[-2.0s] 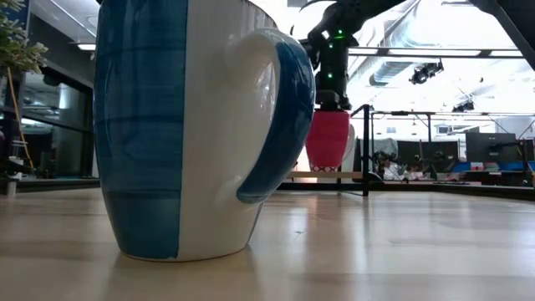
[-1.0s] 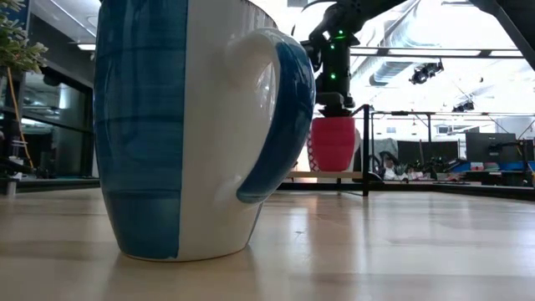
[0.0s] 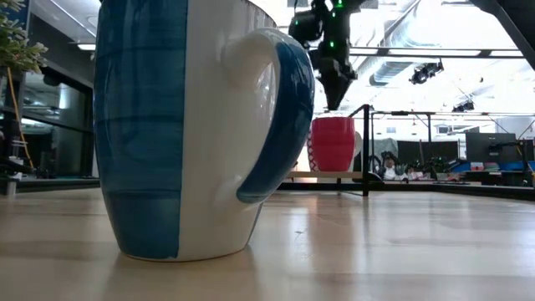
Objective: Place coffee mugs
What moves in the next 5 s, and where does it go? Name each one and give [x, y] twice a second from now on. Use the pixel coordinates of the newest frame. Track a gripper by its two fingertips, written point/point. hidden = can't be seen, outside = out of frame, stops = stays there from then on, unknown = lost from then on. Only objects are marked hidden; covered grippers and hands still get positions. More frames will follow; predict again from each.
robot's left gripper: [177, 58]/[176, 55] [177, 58]/[176, 55] [179, 50]/[178, 46] stops
robot's right gripper: [331, 111]/[333, 111] [327, 30]/[327, 38] outside outside outside outside outside outside outside outside outside

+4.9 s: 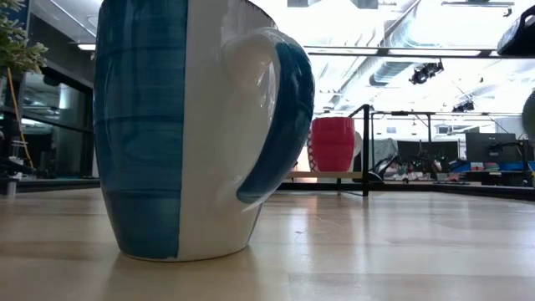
green mug: [533, 113] [428, 46] [305, 57] hidden hidden hidden hidden hidden hidden hidden hidden
robot's left gripper: [180, 49]/[179, 45] [172, 54]/[171, 51] [144, 75]/[141, 73] [131, 84]/[129, 83] [135, 94]/[133, 94] stops
robot's right gripper: outside [414, 58]/[414, 58] [312, 48]/[312, 48] [292, 79]/[292, 79] [289, 104]/[289, 104] [286, 125]/[286, 125] [283, 134]/[283, 134] [282, 141]/[282, 141] [281, 141]/[281, 141] [282, 144]/[282, 144] [281, 147]/[281, 147]

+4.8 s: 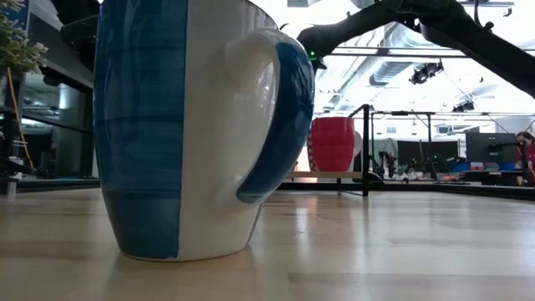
robot's left gripper: [136, 94]/[135, 93] [136, 94]/[135, 93] [136, 94]/[135, 93] [136, 94]/[135, 93] [136, 94]/[135, 93] [161, 72]/[160, 69] outside outside [231, 10]/outside [238, 27]/outside [233, 71]/[225, 41]
robot's right gripper: [282, 147]/[282, 147] [282, 148]/[283, 148] [282, 147]/[285, 147] [281, 133]/[284, 134] [291, 67]/[294, 74] [360, 12]/[355, 23] outside outside outside outside outside

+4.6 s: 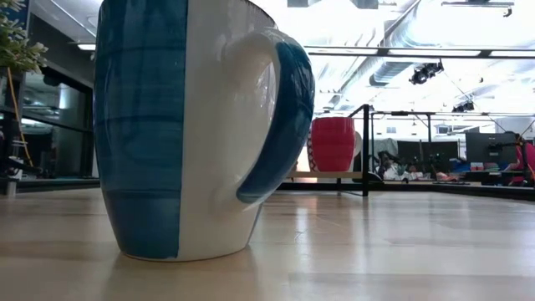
blue and white striped mug: [195, 122] [203, 120] [211, 117] [222, 106] [243, 59] [246, 70] [245, 94] [243, 118] [238, 139] [237, 144] [237, 144]
robot's left gripper: [237, 28]/outside [234, 80]/[225, 52] [242, 107]/[237, 86] [261, 112]/[261, 112] [268, 39]/[268, 39] [253, 83]/[253, 83] [253, 120]/[253, 120] [253, 108]/[253, 108] [246, 129]/[246, 129] [241, 134]/[241, 134] [245, 131]/[244, 131]
robot's right gripper: outside outside outside outside outside/[524, 7] outside/[502, 9] outside/[494, 6] outside/[476, 10] outside/[470, 10] stops

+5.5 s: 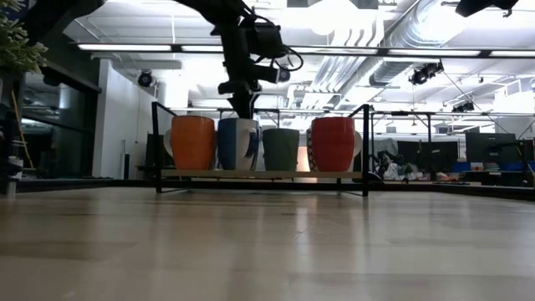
robot's left gripper: [249, 119]/[248, 120] [255, 76]/[256, 74] outside outside outside outside outside outside outside outside outside
robot's right gripper: outside/[472, 11] outside/[478, 12] outside/[507, 9] outside/[508, 7] outside/[508, 7] outside/[508, 3] outside/[509, 3] outside/[526, 0] outside outside outside

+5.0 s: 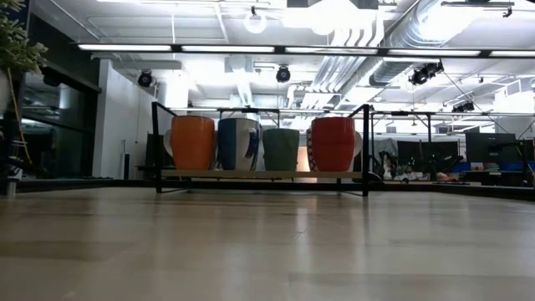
yellow polka-dot mug: hidden [46, 115] [191, 132] [238, 146] [277, 89] [282, 98] [282, 101] [282, 105] [281, 153] [291, 160] [292, 160]
robot's left gripper: outside outside [173, 64]/[164, 62] [222, 97]/[222, 97] [275, 58]/[275, 58] [283, 74]/[283, 74] [277, 85]/[277, 85] [276, 68]/[276, 68] [276, 119]/[276, 119] [289, 127]/[288, 126] [286, 128]/[283, 125]

